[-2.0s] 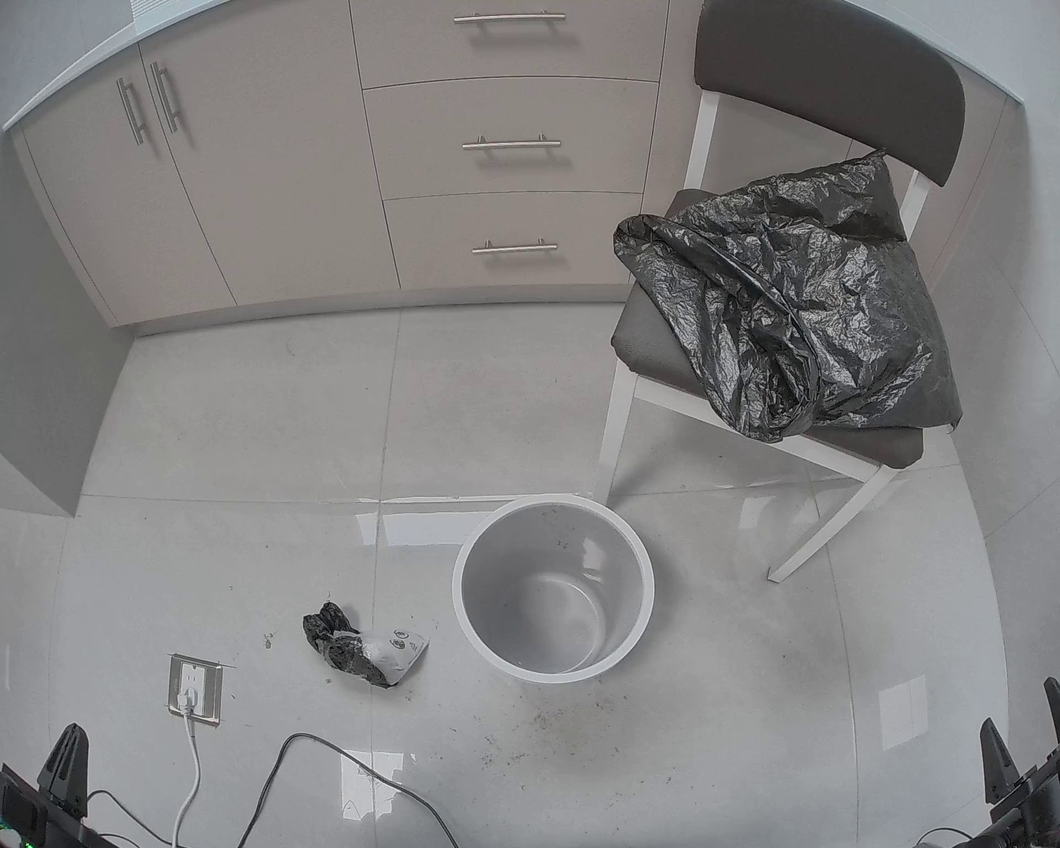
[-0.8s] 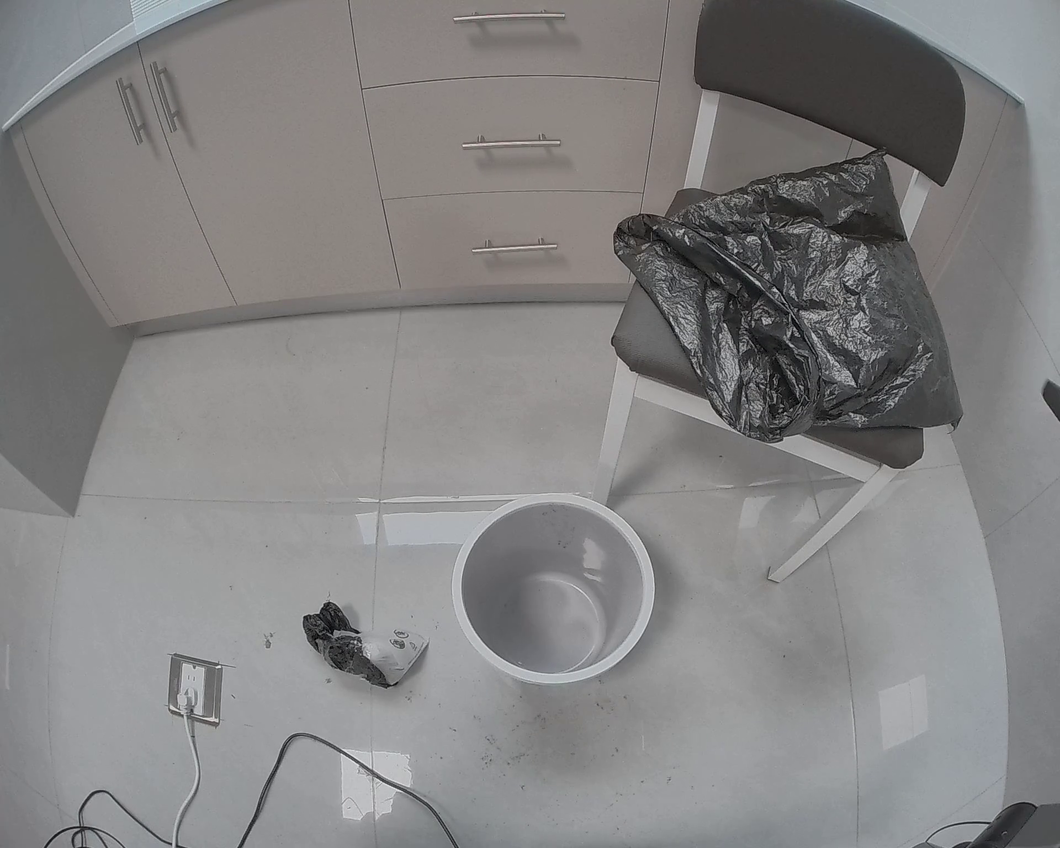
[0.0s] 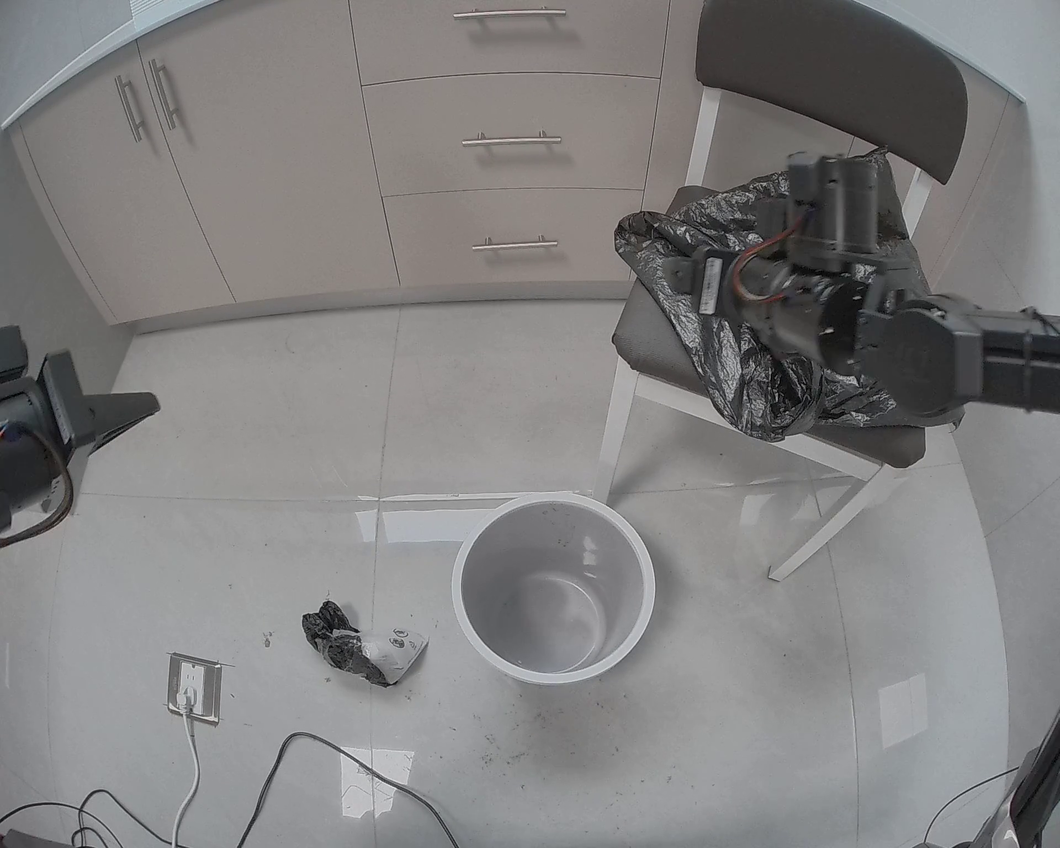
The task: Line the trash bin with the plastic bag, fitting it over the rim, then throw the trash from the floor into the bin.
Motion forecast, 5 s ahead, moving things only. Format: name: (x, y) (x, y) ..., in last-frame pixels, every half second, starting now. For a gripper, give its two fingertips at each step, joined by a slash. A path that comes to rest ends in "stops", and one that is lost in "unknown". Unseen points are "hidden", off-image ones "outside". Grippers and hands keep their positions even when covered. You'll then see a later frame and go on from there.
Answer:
black plastic bag: (792, 298) (792, 298) (792, 298) (792, 298) (792, 298) (787, 296) (739, 313) (682, 352) (652, 355) (648, 344) (650, 340)
robot's left gripper: (155, 407)/(157, 404) (194, 409)/(197, 406) (198, 408)/(200, 406) (206, 410)/(208, 407) (213, 409)/(215, 407) (224, 379)/(226, 376) (297, 403)/(299, 401) (389, 490)/(392, 491) (443, 558)/(456, 565) (409, 487)/(508, 513) (434, 490)/(532, 499)
robot's right gripper: (667, 265)/(760, 277) (668, 254)/(762, 267) (732, 315)/(822, 324) (767, 341)/(852, 352) (765, 353)/(838, 365) (801, 354)/(805, 355) (749, 334)/(753, 335) (710, 285)/(715, 286) (710, 217)/(715, 219) (696, 175)/(701, 177) (699, 144)/(705, 147)

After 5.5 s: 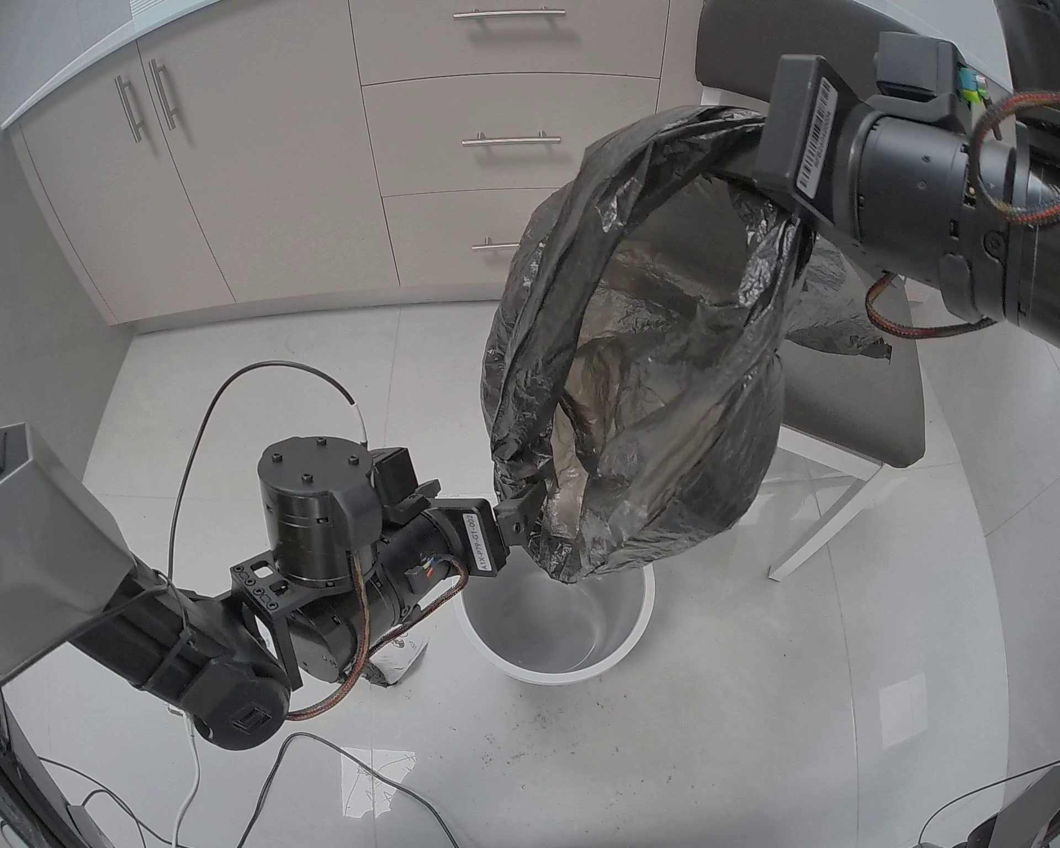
black plastic bag: (651, 336) (643, 344) (636, 351) (628, 457) (646, 544) (633, 606) (613, 630) (585, 606) (547, 584) (522, 584) (513, 582)
robot's left gripper: (439, 490)/(539, 488) (447, 474)/(547, 466) (494, 477)/(498, 476) (500, 524)/(505, 522) (493, 571)/(497, 569) (462, 620)/(466, 618) (462, 624)/(466, 622) (472, 589)/(475, 586) (447, 567)/(450, 565) (417, 575)/(420, 572) (402, 578)/(405, 577)
robot's right gripper: (701, 147)/(707, 151) (686, 156)/(692, 159) (688, 170)/(694, 173) (707, 365)/(714, 364) (757, 508)/(762, 505) (720, 608)/(724, 605) (700, 639)/(705, 637) (653, 597)/(659, 596) (547, 545)/(552, 545) (507, 550)/(512, 550) (509, 526)/(514, 526)

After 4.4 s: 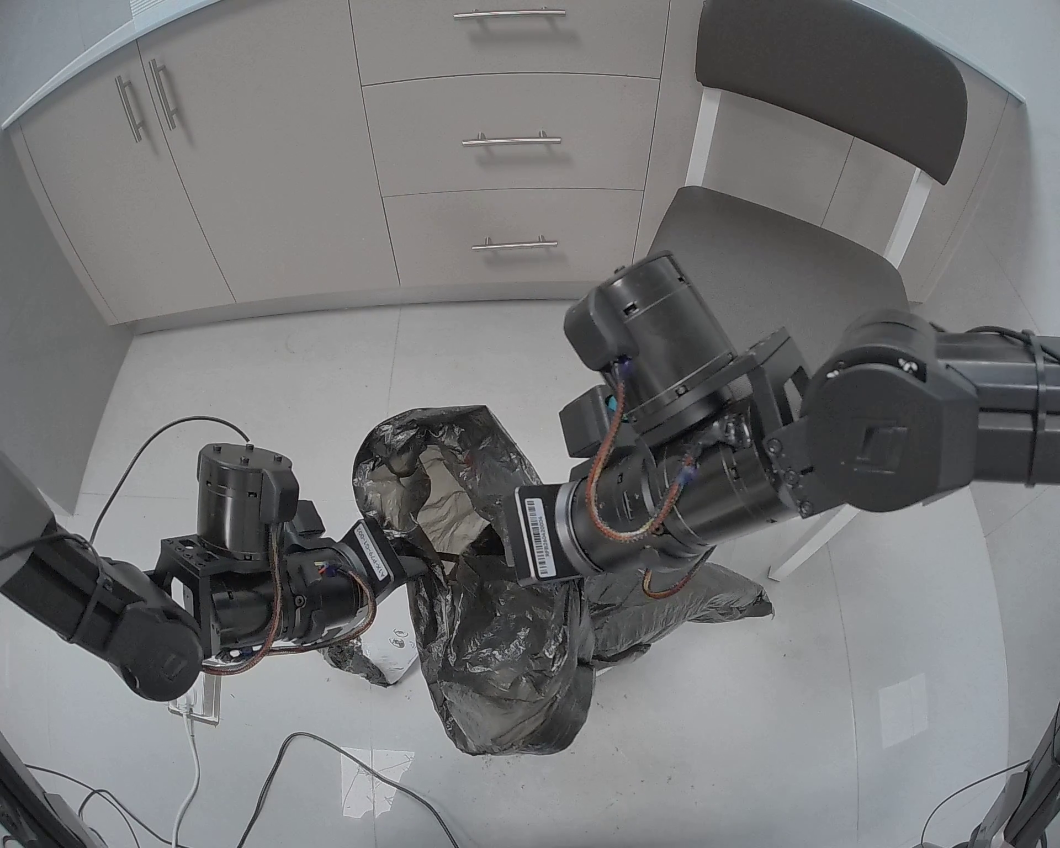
black plastic bag: (523, 585) (515, 582) (507, 580) (513, 583) (524, 591) (532, 595) (533, 589) (534, 588) (540, 603) (543, 613) (543, 613)
robot's left gripper: (423, 571)/(426, 569) (399, 575)/(402, 574) (390, 590)/(393, 589) (386, 597)/(390, 596) (398, 619)/(401, 619) (415, 634)/(418, 633) stops
robot's right gripper: (509, 554)/(514, 554) (502, 525)/(507, 524) (514, 543)/(518, 542) (542, 549)/(546, 548) (555, 575)/(559, 574) (557, 566)/(561, 565) (516, 565)/(521, 563) (495, 559)/(514, 551) (455, 555)/(551, 520) (575, 525)/(670, 513) (697, 556)/(779, 549)

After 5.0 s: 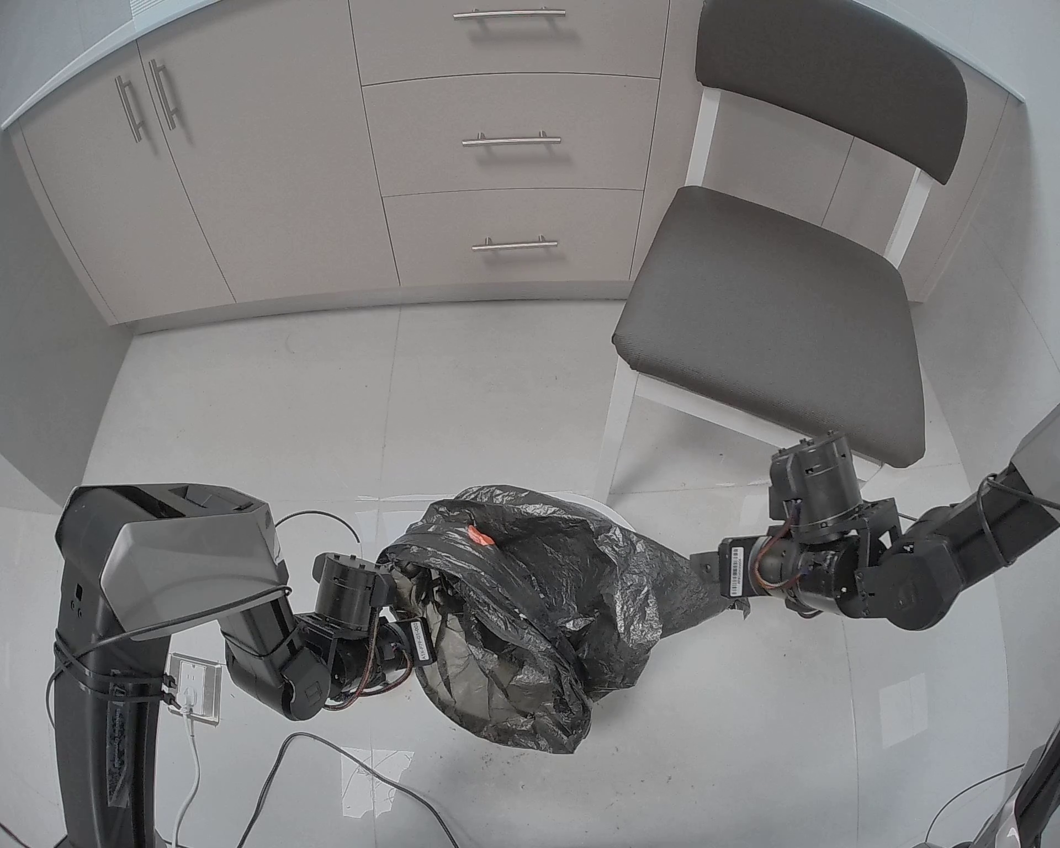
black plastic bag: (543, 613) (543, 613) (540, 614) (539, 616) (536, 616) (526, 612) (511, 614) stops
robot's right gripper: (697, 556)/(779, 549) (704, 580)/(780, 574) (683, 574)/(753, 567) (674, 591)/(743, 585) (691, 598)/(694, 597) (652, 580)/(656, 580) (582, 567)/(586, 566) (560, 583)/(563, 582) (569, 588)/(572, 587) (578, 590)/(581, 589) (542, 568)/(616, 555)

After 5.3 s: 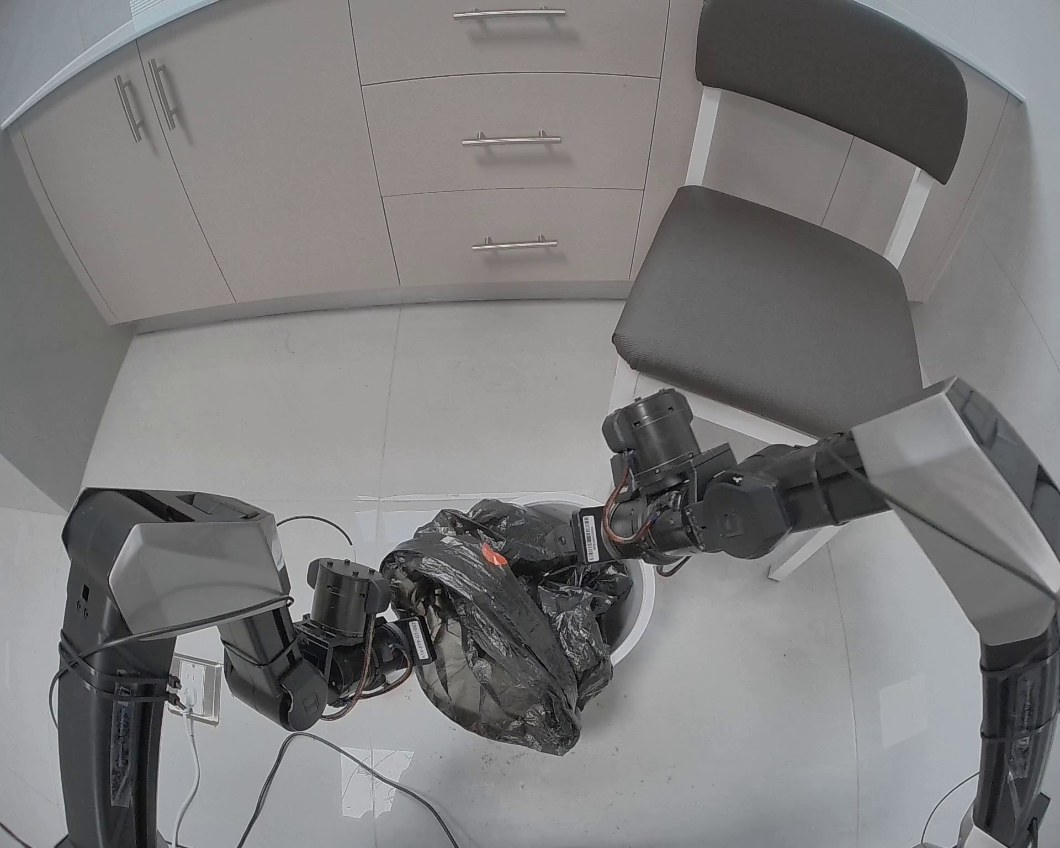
black plastic bag: (505, 619) (505, 619) (505, 619) (506, 620) (508, 619) (515, 610) (530, 595) (539, 589) (541, 587) (547, 584) (555, 581)
robot's left gripper: (418, 635)/(421, 634) (418, 635)/(421, 635) (418, 635)/(421, 635) (419, 632)/(422, 632) (421, 614)/(424, 613) (429, 578)/(432, 577) (451, 522)/(454, 521) (463, 513)/(466, 512) (454, 513)/(493, 501) (442, 500)/(511, 479) (439, 508)/(508, 488)
robot's right gripper: (552, 540)/(632, 527) (538, 628)/(627, 598) (524, 705)/(612, 659) (516, 679)/(600, 637) (554, 618)/(638, 585) (580, 589)/(665, 560) (611, 561)/(693, 539) (630, 547)/(709, 531) (632, 548)/(711, 533) (641, 545)/(719, 533) (661, 540)/(736, 531)

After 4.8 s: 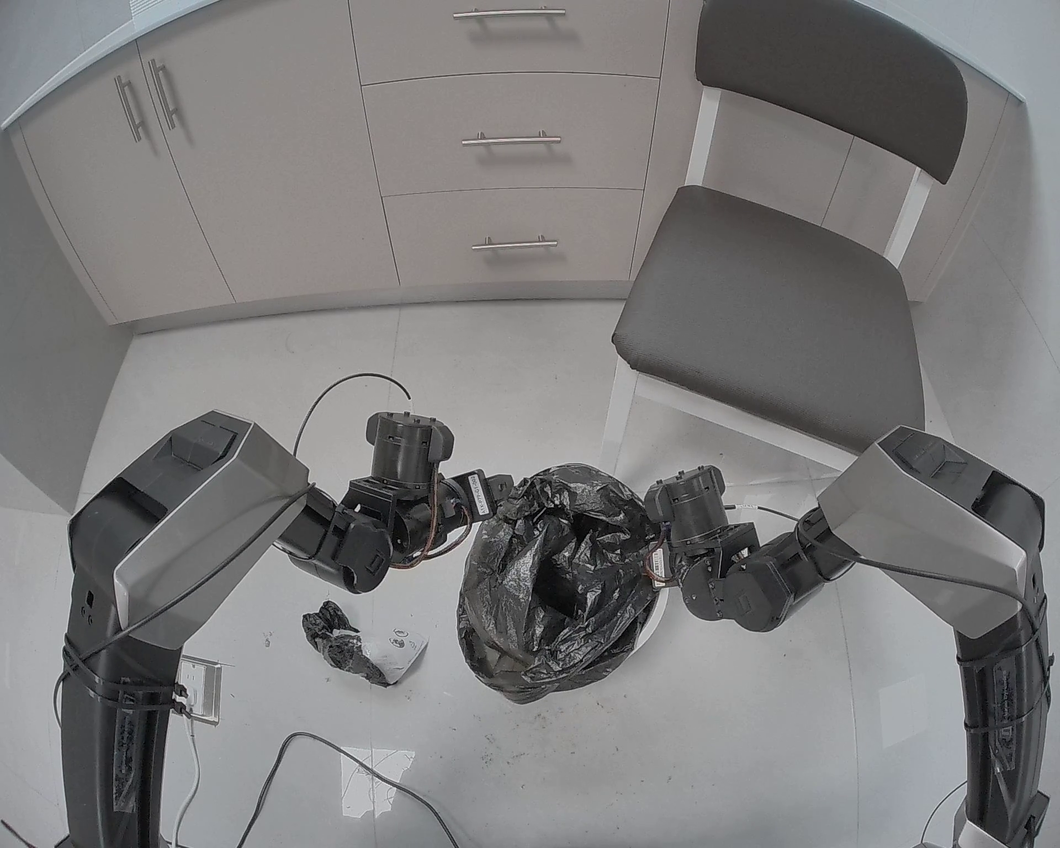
black plastic bag: (555, 581) (555, 581) (553, 585) (561, 584) (570, 584) (578, 583) (590, 582) (582, 580) stops
white round trash bin: (566, 583) (565, 581) (561, 583) (566, 582) (570, 582) (575, 581) (589, 580) (581, 580) stops
robot's left gripper: (440, 504)/(509, 484) (440, 512)/(510, 492) (455, 523)/(527, 501) (470, 538)/(542, 519) (473, 554)/(545, 542) stops
robot's right gripper: (656, 546)/(732, 535) (656, 551)/(733, 539) (655, 583)/(735, 567) (669, 591)/(747, 574) (686, 592)/(763, 577) (697, 606)/(773, 590) (709, 607)/(782, 593) (675, 595)/(752, 583) (611, 651)/(696, 633) (558, 642)/(647, 618) (526, 663)/(609, 637)

